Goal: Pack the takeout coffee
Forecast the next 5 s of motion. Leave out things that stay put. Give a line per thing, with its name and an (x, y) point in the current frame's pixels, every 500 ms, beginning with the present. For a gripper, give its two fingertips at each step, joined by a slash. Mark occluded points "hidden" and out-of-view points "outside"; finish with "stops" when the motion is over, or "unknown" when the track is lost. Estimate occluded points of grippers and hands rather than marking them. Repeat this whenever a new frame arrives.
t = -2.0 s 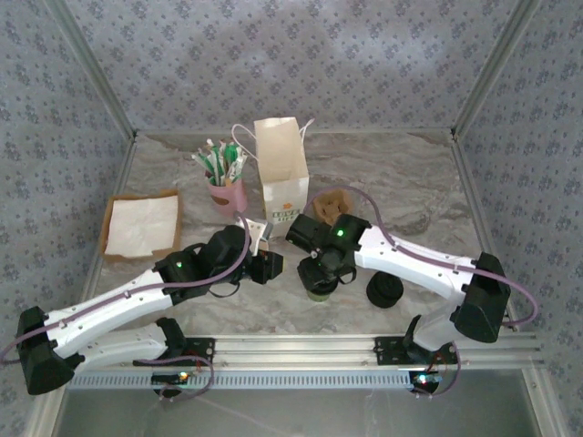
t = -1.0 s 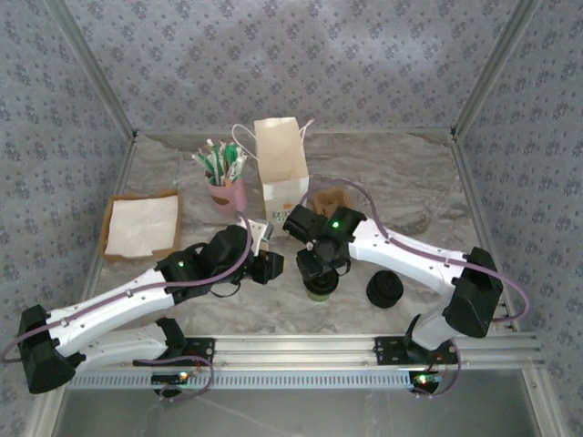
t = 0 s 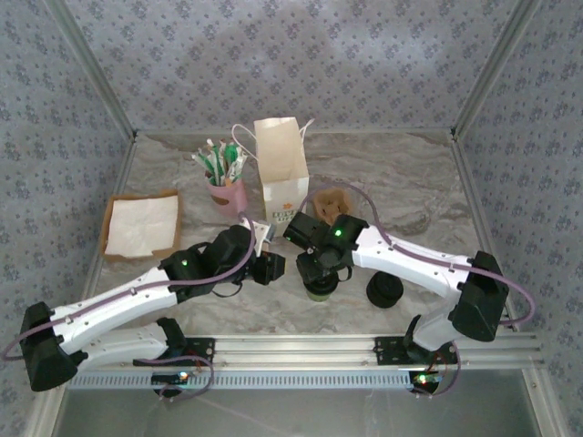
robot's left gripper: (278, 261)/(285, 263) (278, 261)/(285, 263) (278, 261)/(285, 263) (274, 248)/(291, 253) (259, 226)/(290, 228) (231, 247)/(265, 242) (205, 252)/(238, 246) (211, 230)/(239, 226) (199, 244)/(218, 234) (211, 243)/(228, 231) (214, 248)/(231, 235)
robot's right gripper: (309, 272)/(326, 265) (311, 279)/(330, 271) (314, 283)/(331, 275) (311, 278)/(335, 268) (322, 264)/(355, 250) (331, 258)/(365, 250) (326, 270)/(356, 259) (313, 250)/(338, 243) (282, 247)/(293, 245) (284, 249)/(291, 248) (274, 258)/(281, 257)

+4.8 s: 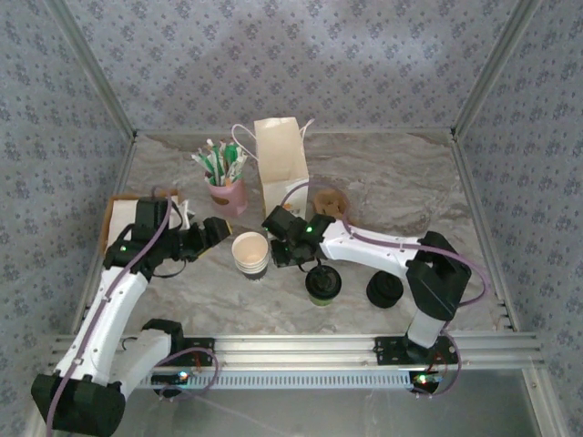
stack of paper cups: (251, 255) (241, 256) (219, 260) (192, 275) (189, 267) (196, 263) (201, 260) (204, 261) (213, 255) (210, 245) (187, 246)
robot's left gripper: (213, 244)/(230, 231) (214, 249)/(231, 237) (190, 244)/(211, 233) (187, 268)/(208, 251) (150, 284)/(169, 253) (176, 269)/(190, 242) (163, 258)/(181, 230) (177, 264)/(192, 239) (199, 253)/(202, 245) (199, 237)/(199, 236) (179, 233)/(180, 233)
robot's right gripper: (280, 258)/(287, 257) (267, 260)/(273, 259) (246, 265)/(254, 264) (241, 270)/(251, 269) (219, 269)/(234, 267) (221, 261)/(234, 260) (228, 262)/(240, 261) (233, 263)/(246, 261) (233, 262)/(246, 260) (238, 257)/(251, 255) (256, 243)/(270, 241)

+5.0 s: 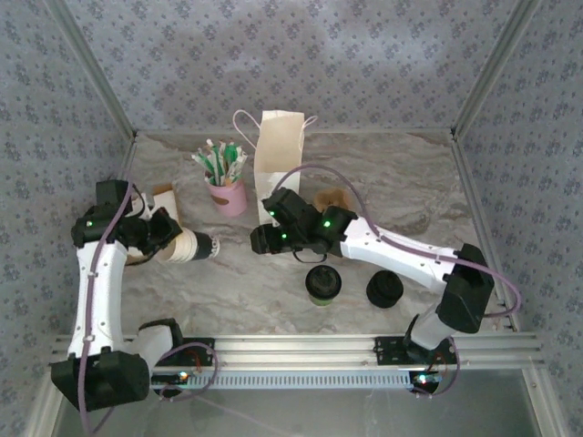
stack of paper cups: (187, 246) (153, 271) (153, 275) stops
brown pulp cup carrier: (339, 222) (339, 222) (339, 222) (339, 222) (339, 222) (339, 222) (339, 222) (338, 223) (338, 223) (342, 223) (357, 223)
brown pulp cup carrier: hidden (339, 226) (339, 226) (339, 226) (339, 226) (339, 226) (339, 226) (338, 226) (338, 226) (342, 226) (356, 227)
robot's left gripper: (180, 233)/(180, 233) (160, 253)/(160, 253) (155, 258)/(163, 255) (149, 238)/(176, 225) (194, 209)/(228, 200) (244, 238)/(274, 233) (265, 239)/(295, 237) (268, 237)/(298, 235) (269, 237)/(299, 235) (281, 237)/(311, 236) (304, 224)/(321, 224)
robot's right gripper: (256, 243)/(270, 241) (283, 234)/(298, 233) (304, 236)/(319, 236) (322, 228)/(339, 230) (336, 213)/(352, 215) (331, 218)/(348, 217) (333, 216)/(346, 214) (329, 218)/(344, 215) (331, 221)/(344, 218) (337, 219)/(347, 218) (354, 220)/(362, 220)

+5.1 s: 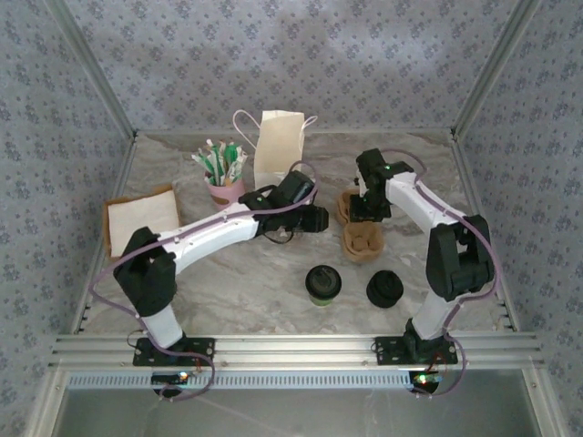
white paper bag: (278, 168) (282, 167) (282, 167) (282, 167) (282, 167) (282, 167) (282, 167) (283, 169) (269, 195) (261, 208) (261, 211)
brown pulp cup carrier: (360, 223) (363, 219) (371, 211) (378, 204) (376, 198) (376, 196) (377, 193) (374, 185) (342, 173) (315, 168) (297, 168)
robot's left gripper: (311, 222)/(324, 222) (321, 205)/(340, 206) (285, 168)/(321, 171) (220, 144)/(253, 140) (239, 145)/(248, 142) (245, 145)/(254, 142) (228, 132)/(243, 123) (248, 130)/(248, 130) (242, 154)/(242, 154) (239, 169)/(239, 169) (238, 169)/(238, 169)
robot's right gripper: (356, 220)/(365, 220) (359, 216)/(368, 216) (367, 208)/(375, 210) (374, 201)/(383, 203) (372, 198)/(380, 201) (373, 192)/(381, 195) (373, 193)/(380, 196) (371, 183)/(378, 187) (348, 170)/(353, 173) (302, 162)/(307, 165) (286, 153)/(292, 159)

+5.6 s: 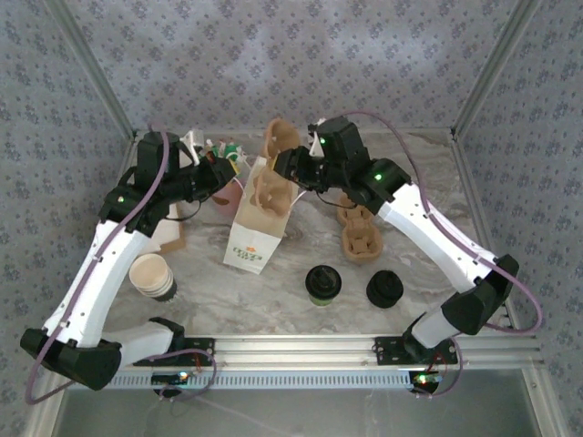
white paper bag: (261, 215) (263, 213) (265, 211) (267, 208) (268, 213) (269, 215) (269, 216) (272, 217) (275, 218) (278, 223) (280, 229)
brown pulp cup carrier: (276, 168) (277, 174) (277, 181) (278, 188) (282, 194) (284, 198) (285, 203) (289, 208) (284, 206) (282, 213) (281, 222)
robot's left gripper: (236, 169)/(236, 169) (236, 172)/(236, 172) (236, 173)/(236, 173) (240, 177)/(240, 177) (243, 181)/(243, 181) (232, 188)/(241, 179) (217, 217)/(225, 209) (232, 233)/(239, 228) (242, 237)/(248, 232) (245, 245)/(250, 240) (243, 245)/(248, 240)
robot's right gripper: (275, 166)/(283, 171) (276, 179)/(286, 184) (274, 183)/(283, 188) (277, 183)/(286, 188) (279, 191)/(288, 197) (283, 191)/(292, 197) (284, 199)/(293, 204) (284, 203)/(294, 208) (279, 203)/(289, 207) (271, 211)/(281, 212) (274, 224)/(285, 223)

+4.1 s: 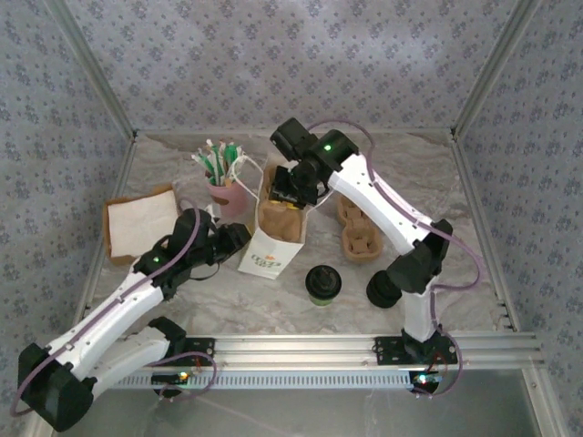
white paper bag: (275, 218) (279, 224) (280, 230) (279, 235) (279, 239) (279, 239) (278, 239) (277, 237) stops
brown pulp cup carrier: (282, 205) (282, 215) (280, 223) (277, 229) (276, 233) (275, 236) (274, 240) (273, 243) (273, 247) stops
robot's left gripper: (244, 238)/(250, 233) (244, 245)/(249, 240) (242, 247)/(248, 242) (241, 253)/(247, 248) (240, 254)/(246, 249) (239, 254)/(245, 249) (236, 255)/(241, 250) (223, 247)/(231, 240) (202, 246)/(226, 234) (191, 265)/(217, 256) (195, 279)/(219, 265)
robot's right gripper: (276, 201)/(286, 205) (273, 214)/(284, 214) (273, 226)/(283, 225) (271, 232)/(282, 230) (270, 241)/(282, 238) (269, 246)/(283, 243) (264, 246)/(286, 241) (257, 222)/(286, 218) (240, 187)/(277, 186) (319, 184)/(349, 184) (354, 212)/(382, 219)

